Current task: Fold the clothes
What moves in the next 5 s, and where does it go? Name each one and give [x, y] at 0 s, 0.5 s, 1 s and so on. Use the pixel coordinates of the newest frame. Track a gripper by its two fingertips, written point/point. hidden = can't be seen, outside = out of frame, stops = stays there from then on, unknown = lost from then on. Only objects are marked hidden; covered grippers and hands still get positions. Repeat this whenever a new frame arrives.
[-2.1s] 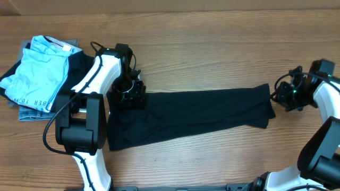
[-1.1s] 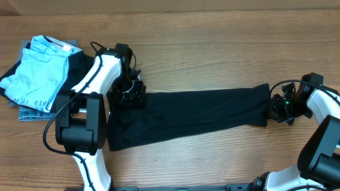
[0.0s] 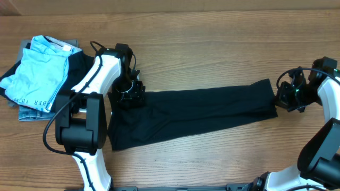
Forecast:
black folded garment: [186, 114] [185, 114] [185, 114] [185, 114] [185, 114] [185, 114] [185, 114] [177, 116] stops
robot's left gripper: [129, 104]/[143, 103] [128, 104]/[140, 104] [116, 82]/[128, 81] [131, 89]/[144, 91] [123, 108]/[137, 109] [120, 112]/[137, 110] [123, 124]/[131, 121] [113, 122]/[113, 122] [96, 127]/[111, 123] [103, 92]/[127, 85] [118, 109]/[138, 104]
robot's right gripper: [272, 103]/[272, 103] [268, 114]/[269, 115] [275, 102]/[289, 112] [260, 92]/[279, 108] [263, 84]/[281, 98] [264, 81]/[282, 95] [264, 81]/[282, 95] [264, 81]/[282, 95] [264, 81]/[282, 95] [264, 81]/[282, 95] [255, 82]/[268, 96]

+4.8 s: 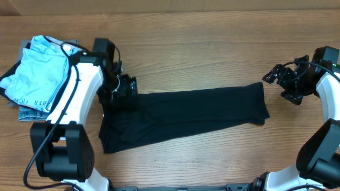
black folded garment: [177, 116] [177, 116] [177, 116] [184, 118] [186, 118] stops
robot's left gripper: [116, 101]/[137, 95] [119, 113]/[139, 108] [120, 115]/[139, 110] [118, 115]/[138, 110] [119, 109]/[135, 106] [133, 96]/[150, 96] [153, 99]/[167, 108] [167, 115]/[172, 123] [165, 120]/[171, 128] [168, 118]/[175, 129] [168, 118]/[174, 129]
robot's right gripper: [262, 80]/[280, 95] [236, 92]/[236, 92] [219, 109]/[220, 109] [232, 119]/[232, 119] [247, 113]/[247, 113] [245, 102]/[247, 104] [241, 101]/[248, 105] stops

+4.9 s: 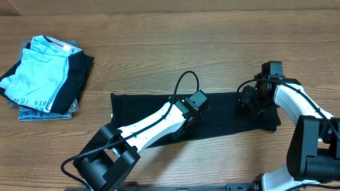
black folded garment: [188, 117] [188, 117] [188, 117] [188, 117] [188, 117] [188, 117] [188, 117] [188, 117] [183, 116] [171, 112] [165, 110]
robot's left gripper: [168, 118]/[174, 129] [169, 118]/[175, 129] [165, 125]/[165, 125] [163, 134]/[164, 137] [167, 139]/[169, 143] [169, 151]/[169, 152] [167, 133]/[170, 136] [149, 99]/[154, 99] [154, 111]/[156, 111] [133, 100]/[135, 100] [121, 87]/[131, 85]
robot's right gripper: [239, 102]/[250, 106] [239, 102]/[250, 106] [239, 102]/[250, 106] [240, 104]/[250, 109] [240, 103]/[250, 108] [241, 97]/[252, 102] [236, 96]/[254, 104] [242, 100]/[242, 100] [247, 106]/[247, 106] [266, 106]/[266, 106] [254, 109]/[254, 109]

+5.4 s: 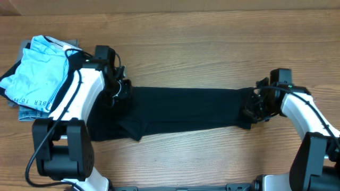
black folded garment: [165, 110] [165, 110] [174, 111] [182, 111] [191, 111] stops
robot's left gripper: [126, 101]/[131, 100] [114, 104]/[118, 103] [102, 107]/[107, 104] [128, 116]/[137, 116] [157, 117]/[167, 125] [163, 120]/[172, 131] [170, 128]/[178, 139] [164, 128]/[172, 138] [164, 128]/[172, 138] [165, 129]/[172, 139] [165, 135]/[166, 136]
robot's right gripper: [241, 111]/[241, 111] [242, 119]/[242, 119] [266, 116]/[266, 116] [266, 115]/[267, 116] [264, 113]/[267, 116] [264, 111]/[267, 116] [263, 111]/[267, 116] [263, 110]/[267, 116] stops

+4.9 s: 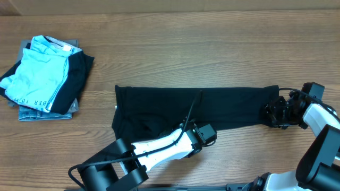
robot's left gripper: [164, 133]/[168, 138] [175, 117]/[175, 117] [168, 101]/[171, 103] [151, 93]/[172, 105] [126, 100]/[143, 98] [134, 124]/[149, 120] [135, 125]/[145, 122] [138, 121]/[138, 121] [122, 117]/[132, 115] [120, 96]/[135, 94] [151, 104]/[152, 104]

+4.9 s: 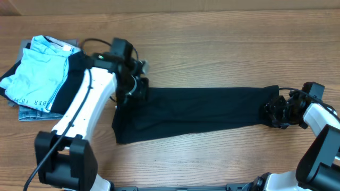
robot's left gripper: [147, 98]/[148, 98] [156, 103]/[157, 103] [159, 106]/[160, 106] [156, 104]/[157, 104] [153, 110]/[153, 110] [153, 121]/[154, 121] [153, 121]/[153, 121] [155, 96]/[156, 96] [117, 97]/[120, 96] [93, 104]/[116, 93] [93, 105]/[116, 94]
robot's right gripper: [261, 108]/[267, 116] [261, 108]/[267, 116] [261, 108]/[267, 116] [261, 108]/[267, 117] [259, 111]/[264, 118] [247, 93]/[250, 96] [242, 94]/[242, 94] [239, 95]/[241, 95] [263, 78]/[268, 81] [270, 86]/[286, 95] [268, 99]/[286, 108]

